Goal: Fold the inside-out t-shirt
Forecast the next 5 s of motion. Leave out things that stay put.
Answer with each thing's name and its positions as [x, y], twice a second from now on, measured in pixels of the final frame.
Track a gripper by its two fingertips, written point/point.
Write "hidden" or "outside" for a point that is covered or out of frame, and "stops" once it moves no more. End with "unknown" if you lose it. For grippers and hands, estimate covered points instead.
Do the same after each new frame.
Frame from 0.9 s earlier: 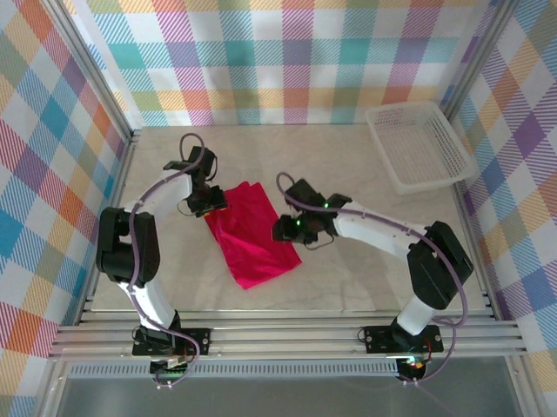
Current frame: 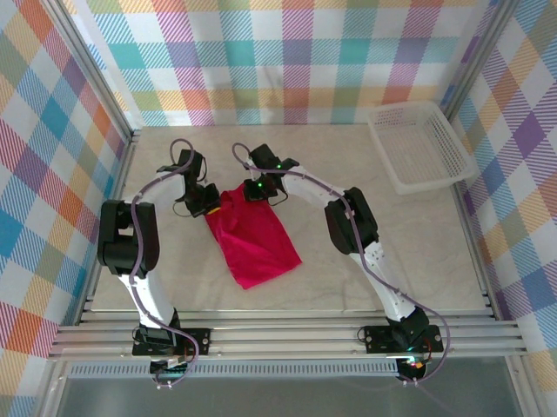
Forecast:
red t-shirt: [252, 235] [257, 219] [263, 220] [263, 220] [263, 220] [263, 220] [264, 221] [264, 221] [265, 221] [266, 220] [265, 212]
robot's left gripper: [217, 209]/[217, 209] [207, 197]/[207, 197] [215, 192]/[218, 190] [211, 193]/[224, 185] [216, 194]/[223, 190] [219, 190]/[222, 188] [234, 165]/[237, 163] [213, 191]/[230, 182] [228, 210]/[240, 199] [234, 203]/[243, 194] [249, 191]/[251, 189]
robot's right gripper: [247, 197]/[247, 197] [259, 175]/[259, 175] [274, 182]/[284, 182] [261, 175]/[272, 174] [260, 189]/[271, 188] [274, 185]/[274, 185] [286, 180]/[286, 180] [287, 190]/[310, 188] [281, 191]/[301, 194] [278, 184]/[292, 188] [284, 186]/[285, 187]

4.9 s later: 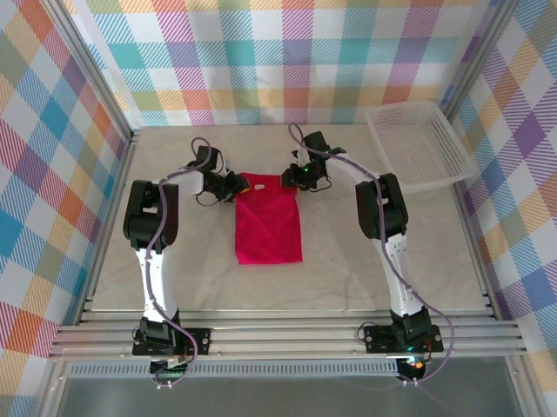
red t-shirt: [267, 219] [260, 193] [259, 162] [254, 182] [249, 202] [244, 212] [239, 208] [238, 206] [236, 197] stops
robot's left gripper: [246, 194]/[250, 190] [253, 157]/[253, 157] [241, 150]/[241, 150] [234, 229]/[234, 229] [229, 216]/[229, 216] [219, 223]/[223, 220] [200, 226]/[208, 221] [201, 219]/[210, 213] [207, 197]/[213, 194] [178, 175]/[207, 162] [172, 225]/[203, 222]
robot's right gripper: [282, 186]/[287, 187] [282, 162]/[282, 162] [286, 150]/[286, 150] [285, 231]/[285, 231] [274, 201]/[274, 201] [268, 197]/[268, 197] [257, 196]/[266, 196] [256, 173]/[263, 173] [245, 192]/[250, 194] [248, 178]/[271, 181] [356, 195]/[388, 197]

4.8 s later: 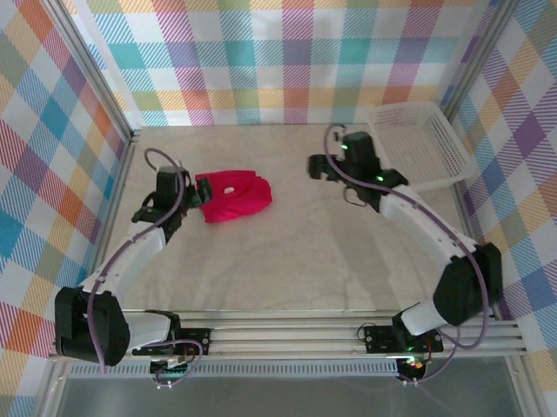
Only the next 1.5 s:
robot's left gripper: [170, 193]/[201, 185] [176, 221]/[207, 220] [177, 212]/[206, 210] [178, 208]/[207, 207]
robot's right gripper: [313, 162]/[344, 162] [375, 219]/[407, 223] [372, 204]/[401, 206] [371, 202]/[401, 204]

